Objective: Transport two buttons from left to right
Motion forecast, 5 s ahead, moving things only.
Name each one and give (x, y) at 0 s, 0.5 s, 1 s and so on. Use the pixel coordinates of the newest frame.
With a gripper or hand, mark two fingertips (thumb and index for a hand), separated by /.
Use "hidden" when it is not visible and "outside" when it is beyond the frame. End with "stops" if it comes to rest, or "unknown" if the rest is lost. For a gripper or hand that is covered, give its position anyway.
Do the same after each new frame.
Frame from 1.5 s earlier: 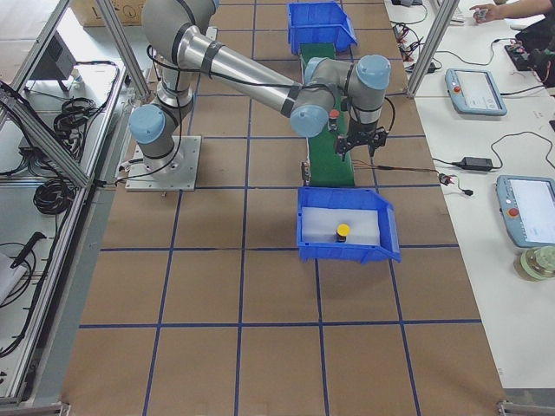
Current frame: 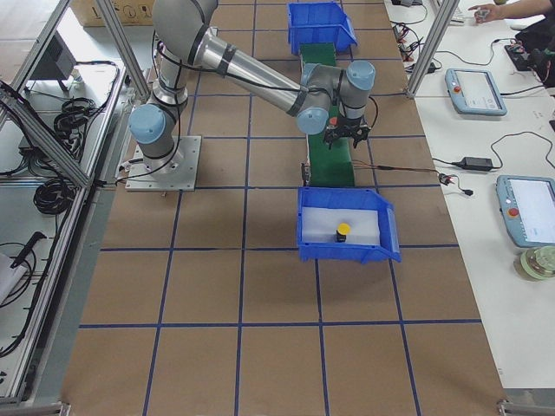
red push button: (333, 127) (333, 131) (334, 135) (334, 140) (335, 143) (336, 145) (337, 147) (341, 149) (347, 152) (355, 167) (351, 198)
black robot gripper: (330, 148)/(356, 147) (330, 148)/(356, 147) (330, 148)/(356, 147) (330, 148)/(356, 146) (329, 148)/(355, 147) (328, 148)/(353, 147) (327, 148)/(352, 147) (332, 149)/(350, 148) (341, 153)/(354, 152) (349, 168)/(363, 167) (345, 199)/(358, 198)
human hand: (475, 13)/(468, 10) (476, 13)/(470, 10) (477, 13)/(472, 10) (478, 13)/(474, 11) (479, 13)/(475, 14) (480, 13)/(476, 15) (481, 13)/(477, 16) (481, 12)/(475, 16) (482, 11)/(476, 14) stops

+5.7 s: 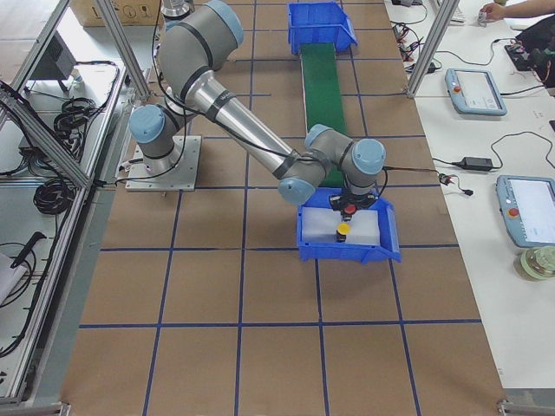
black robot gripper: (342, 213)/(355, 213) (332, 176)/(350, 181) (322, 140)/(346, 148) (312, 103)/(342, 115) (308, 67)/(331, 82) (308, 50)/(323, 65) (309, 45)/(317, 60) stops

